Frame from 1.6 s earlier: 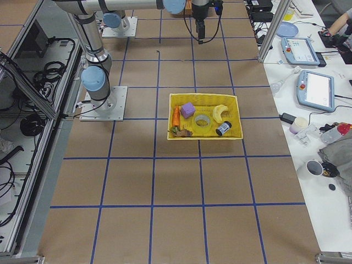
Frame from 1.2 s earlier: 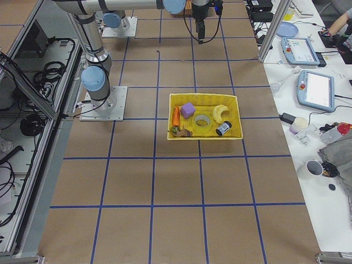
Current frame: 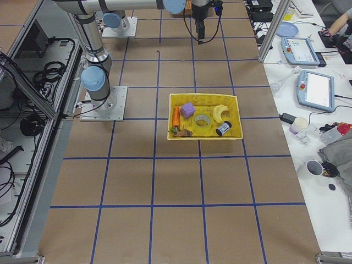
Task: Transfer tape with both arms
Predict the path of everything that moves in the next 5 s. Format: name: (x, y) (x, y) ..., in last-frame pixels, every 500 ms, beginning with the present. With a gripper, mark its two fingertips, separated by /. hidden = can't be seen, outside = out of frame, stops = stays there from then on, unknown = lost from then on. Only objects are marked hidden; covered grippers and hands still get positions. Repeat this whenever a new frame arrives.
yellow tape roll: (202, 122) (202, 122) (202, 122) (202, 122) (202, 122) (205, 119) (211, 111) (217, 102) (220, 79) (221, 69) (221, 60)
robot's right gripper: (198, 33)/(200, 44) (200, 37)/(204, 48) (206, 63)/(214, 75) (210, 101)/(221, 112) (204, 120)/(213, 131) (204, 125)/(209, 132) (208, 126)/(210, 129) (221, 111)/(223, 113) (225, 82)/(227, 85) (224, 60)/(225, 62) (224, 58)/(225, 60)

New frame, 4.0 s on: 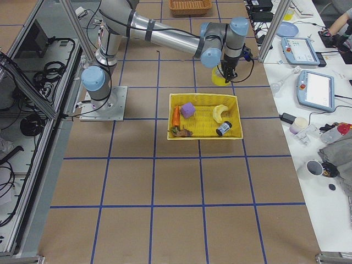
yellow tape roll: (221, 77) (221, 68) (221, 59) (220, 57) (219, 57) (220, 57) (220, 57) (220, 57) (219, 58) (219, 58) (219, 54)
robot's left gripper: outside outside outside outside outside outside/(202, 2) (213, 10)/(216, 15) (218, 30)/(220, 35) (218, 44)/(219, 49) (218, 51)/(219, 55) (219, 51)/(219, 52)
robot's right gripper: (225, 80)/(227, 83) (224, 59)/(225, 61) (224, 58)/(224, 60) (221, 58)/(222, 60) (223, 45)/(225, 54) (216, 31)/(219, 41) (198, 31)/(200, 42) (194, 33)/(196, 44) stops

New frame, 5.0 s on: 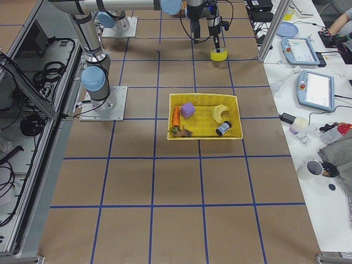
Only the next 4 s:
yellow tape roll: (219, 54) hidden hidden hidden hidden hidden (188, 4) stops
robot's left gripper: (219, 50)/(219, 51) (218, 29)/(218, 30) outside outside outside outside outside outside outside

